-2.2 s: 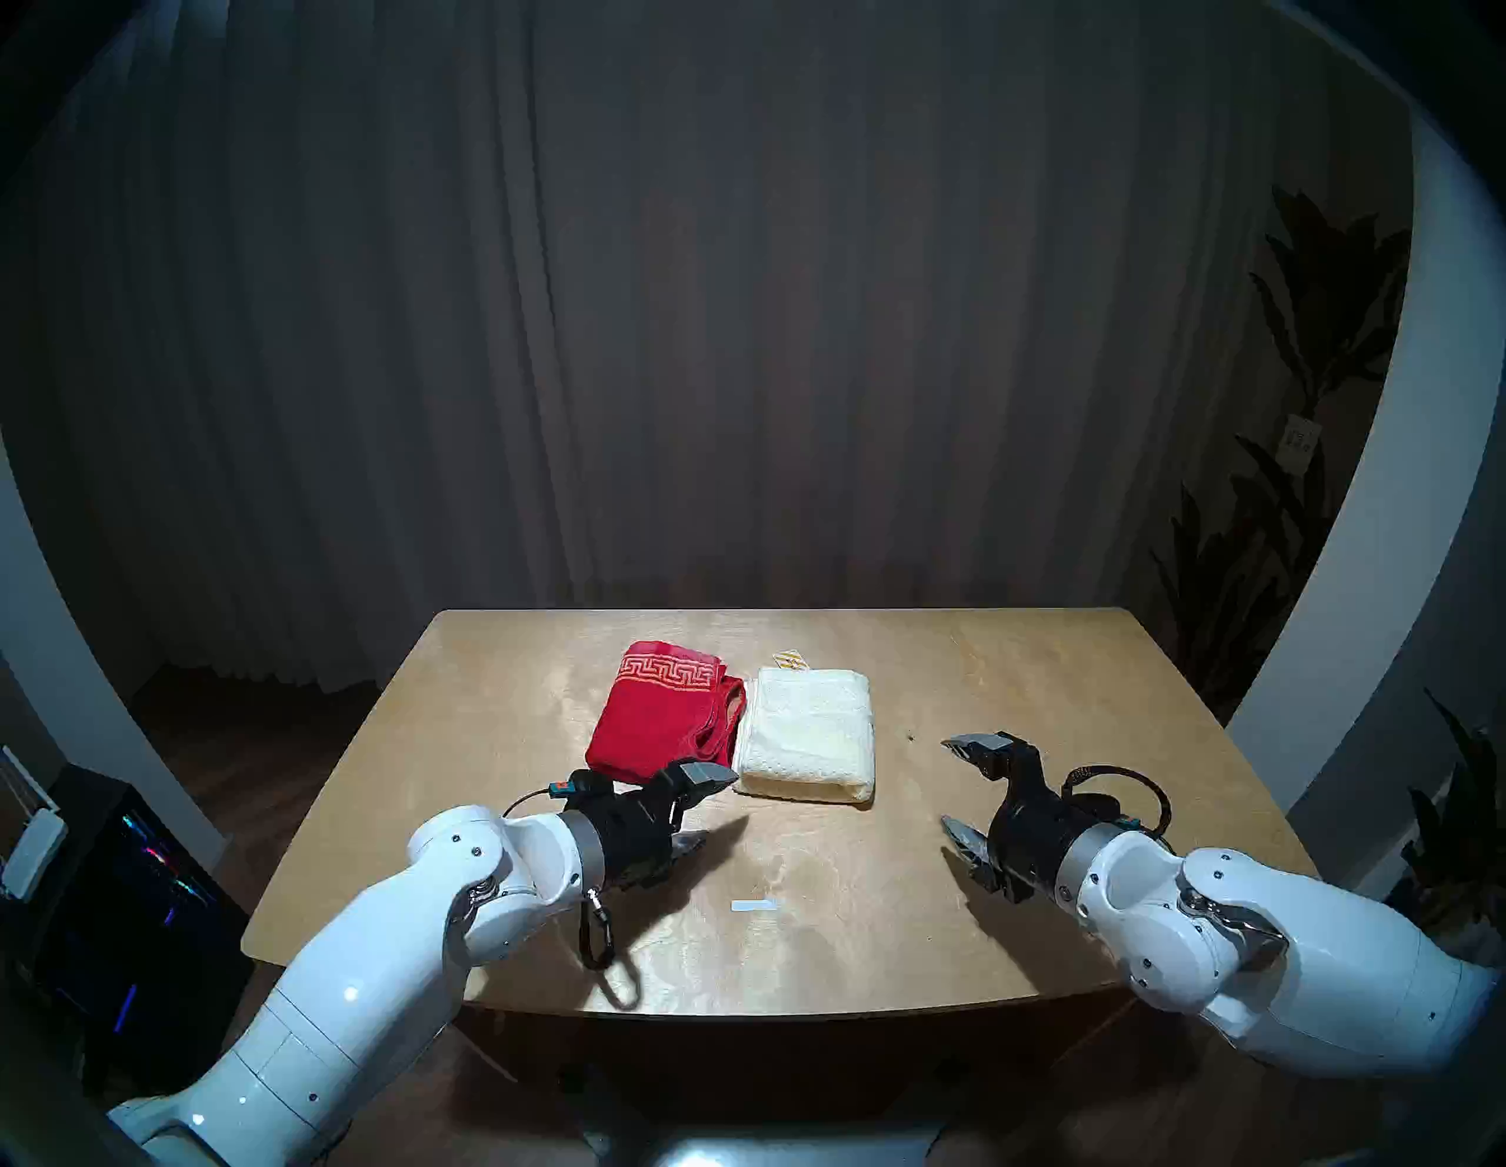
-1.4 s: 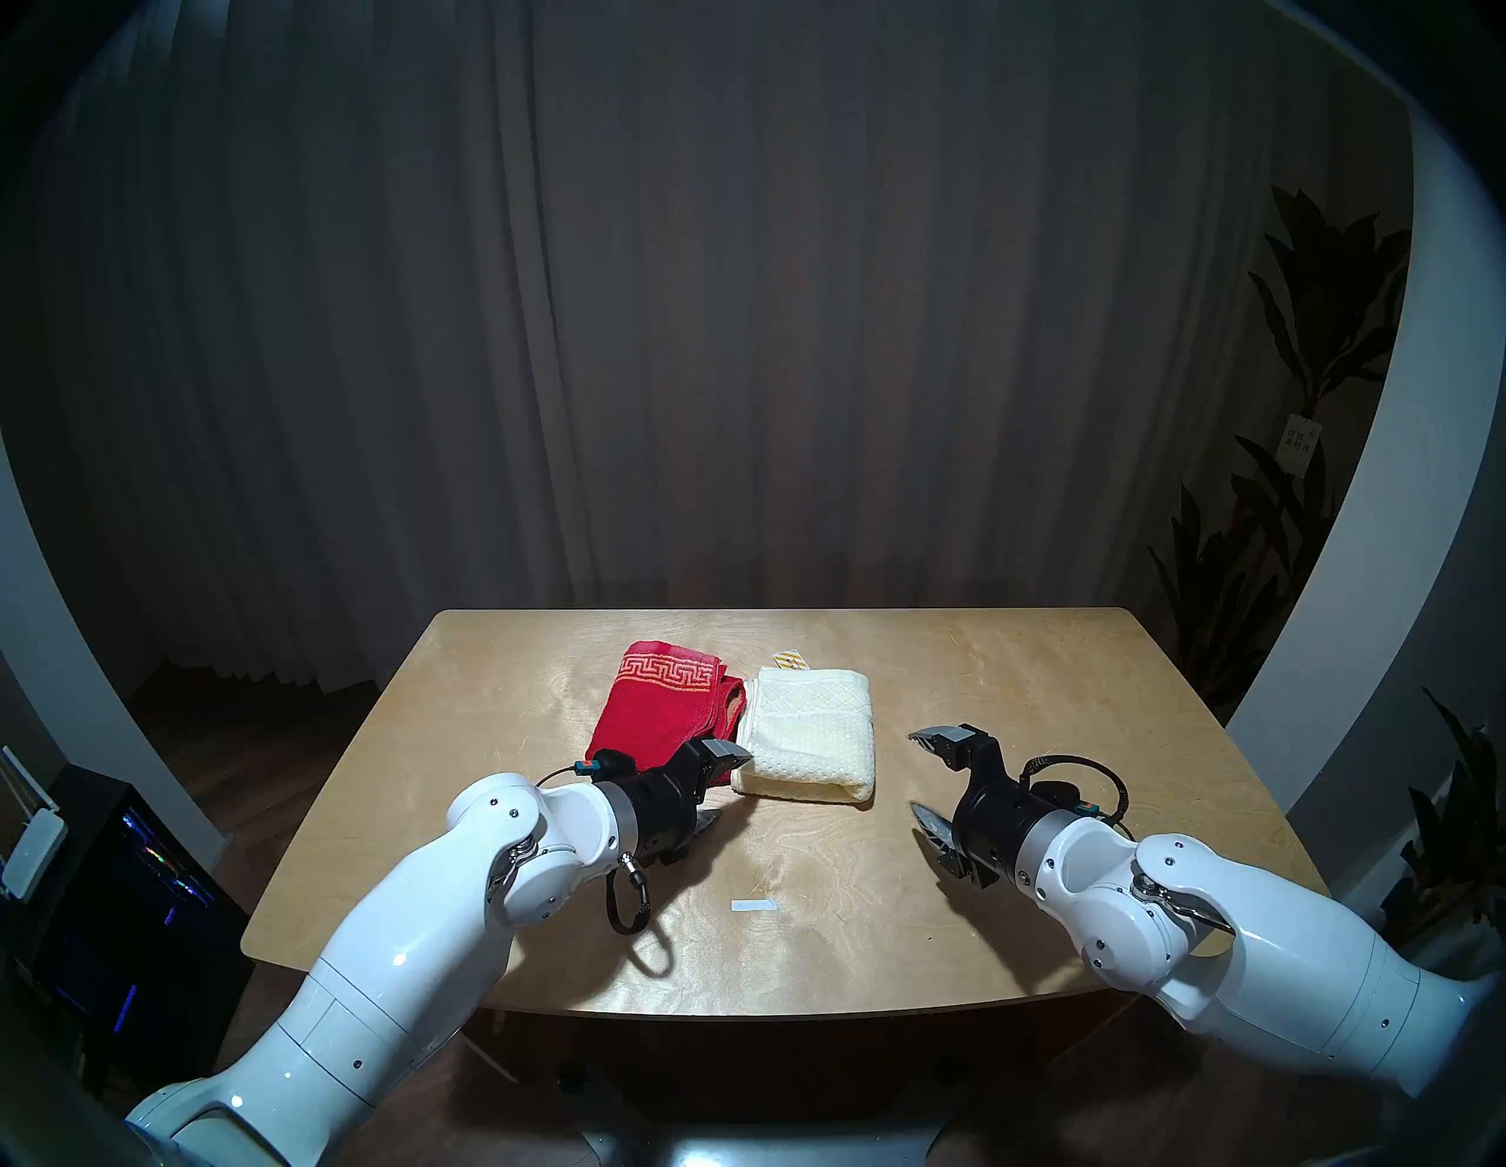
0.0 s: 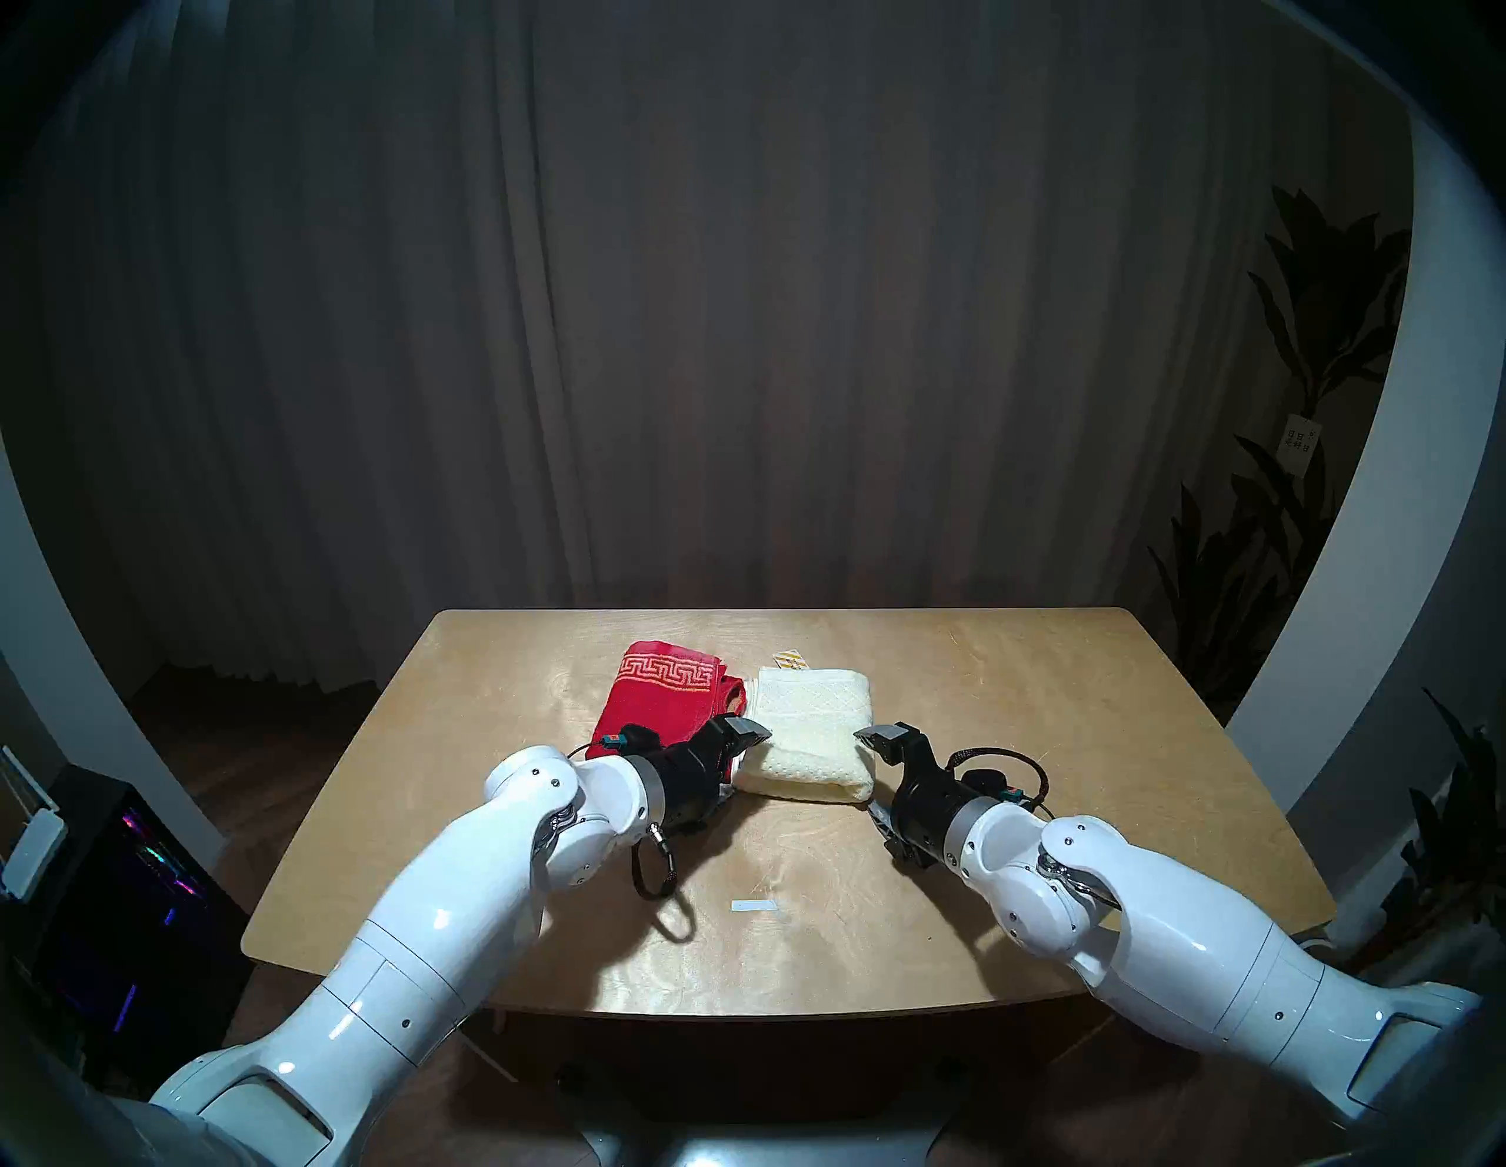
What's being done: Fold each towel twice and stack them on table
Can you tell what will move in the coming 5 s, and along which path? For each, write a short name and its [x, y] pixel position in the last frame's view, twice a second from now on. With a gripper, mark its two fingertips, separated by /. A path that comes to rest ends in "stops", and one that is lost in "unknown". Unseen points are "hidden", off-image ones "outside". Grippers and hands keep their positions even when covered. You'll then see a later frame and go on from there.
cream folded towel: [805, 734] [805, 734] [805, 732] [806, 730] [806, 729] [807, 727] [807, 725] [809, 725] [817, 717] [824, 700] [815, 671]
robot's left gripper: [742, 788]/[771, 740] [743, 783]/[771, 735] [749, 777]/[777, 730] [752, 774]/[780, 727] [761, 776]/[789, 730] [766, 780]/[794, 737] [769, 768]/[784, 743] [780, 758]/[781, 756] [788, 745]/[789, 743] [792, 718]/[793, 716] [782, 681]/[783, 679]
robot's right gripper: [860, 794]/[853, 734] [847, 782]/[840, 724] [842, 776]/[835, 719] [841, 775]/[835, 721] [841, 772]/[836, 727] [839, 758]/[837, 734] [837, 752]/[836, 738] [842, 749]/[841, 742] [852, 738]/[851, 731] [857, 705]/[857, 698] [850, 671]/[850, 665]

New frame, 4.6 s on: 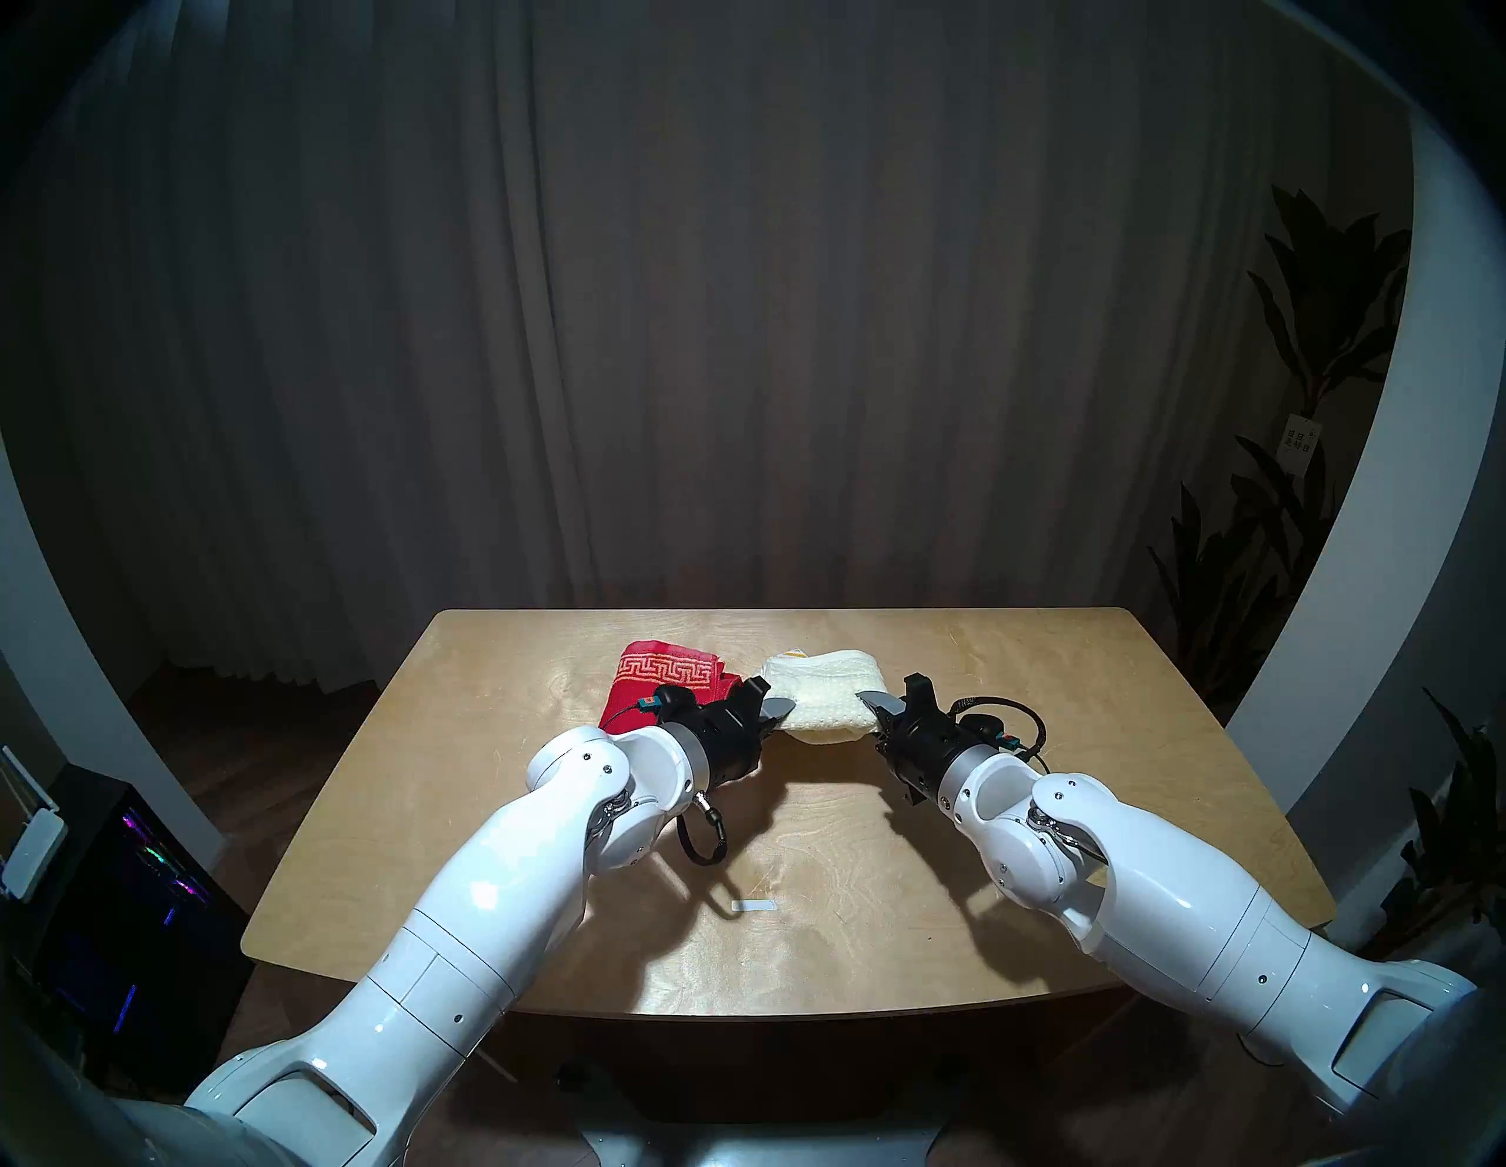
cream folded towel: [826, 696] [812, 664] [798, 632] [767, 610] [732, 591] [697, 586] [664, 598] [648, 628] [649, 653] [659, 672] [660, 680]
robot's left gripper: [791, 710]/[792, 708] [780, 676]/[781, 674] [764, 638]/[765, 636] [739, 611]/[740, 609] [698, 595]/[699, 593] [662, 590]/[663, 588] [632, 598]/[633, 597] [617, 633]/[618, 631] [618, 646]/[618, 645] [637, 686]/[637, 685] [634, 713]/[635, 711]
robot's right gripper: [856, 700]/[856, 693] [848, 665]/[848, 658] [833, 625]/[833, 618] [808, 600]/[809, 592] [763, 589]/[763, 582] [724, 582]/[724, 574] [694, 591]/[693, 584] [674, 631]/[672, 625] [670, 651]/[669, 645] [688, 696]/[687, 690] [696, 722]/[693, 716]

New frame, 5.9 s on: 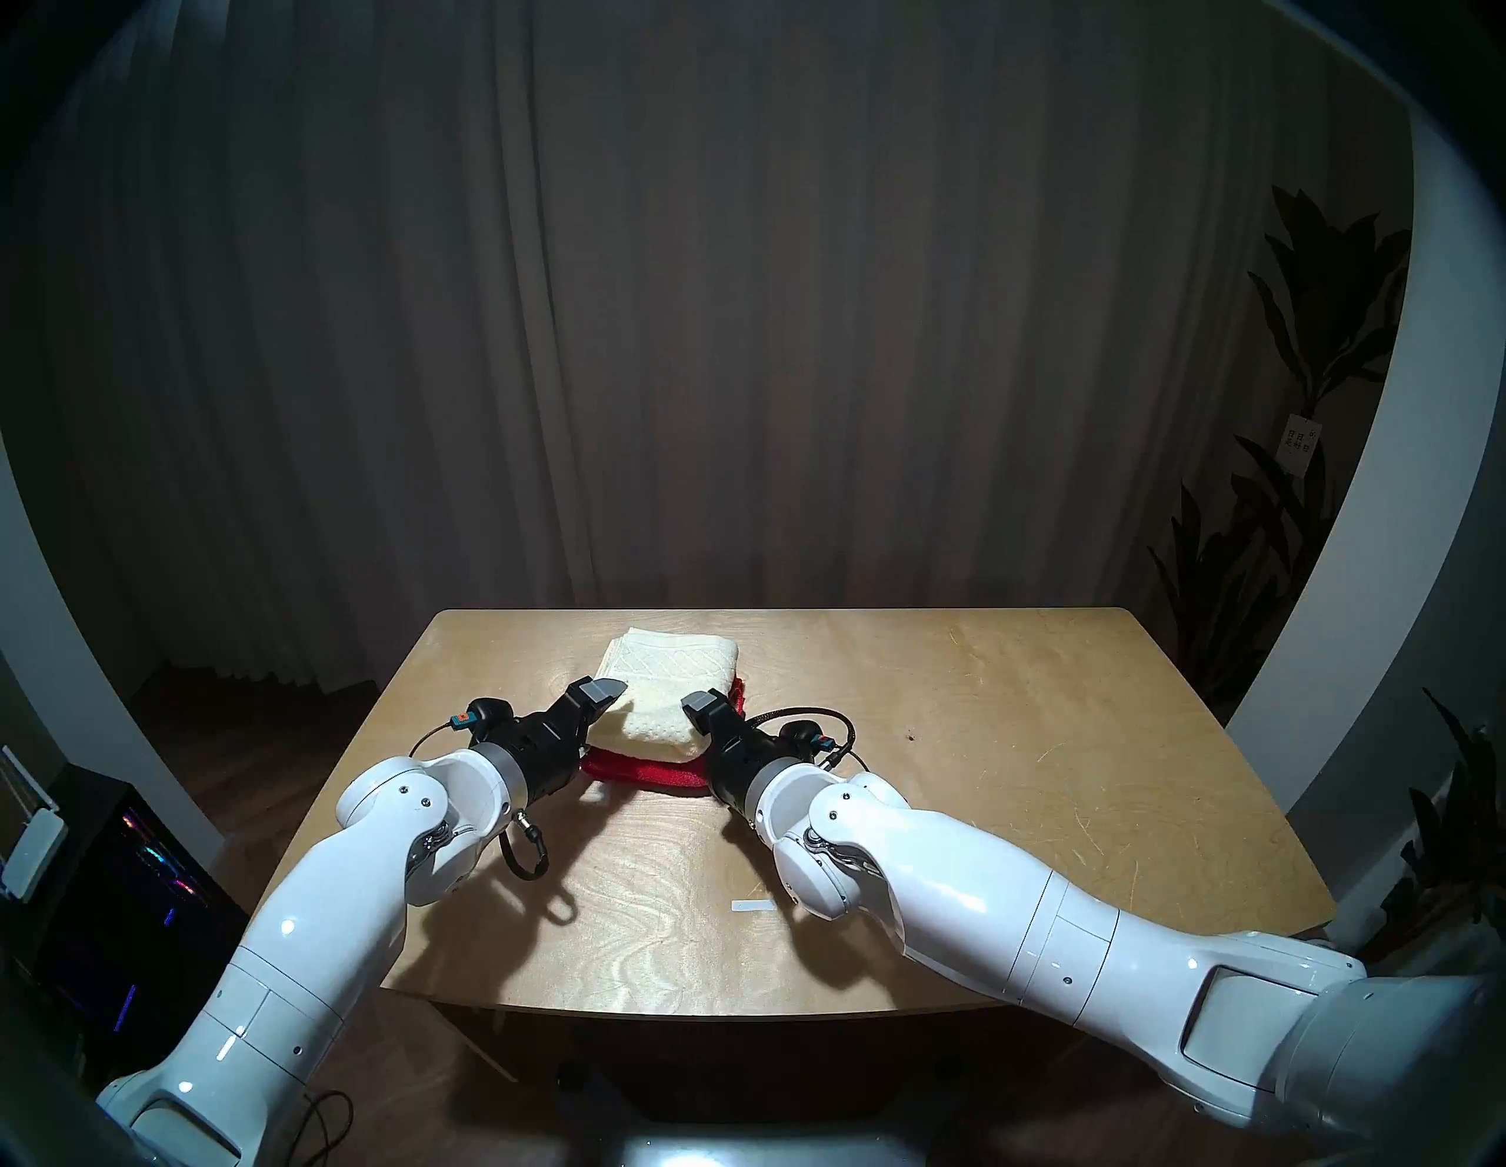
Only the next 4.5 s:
robot's left gripper: [599, 734]/[625, 690] [573, 721]/[604, 679] [524, 679]/[573, 651] [483, 658]/[546, 647] [470, 654]/[539, 656] [470, 641]/[538, 653] [467, 611]/[534, 620] [445, 611]/[508, 618] [448, 606]/[509, 612] [455, 602]/[515, 610]
robot's right gripper: [695, 732]/[691, 722] [717, 744]/[696, 691] [785, 680]/[763, 631] [889, 608]/[864, 563] [977, 584]/[944, 548] [1048, 572]/[1006, 551] [1049, 570]/[1004, 558] [1034, 577]/[987, 568] stops

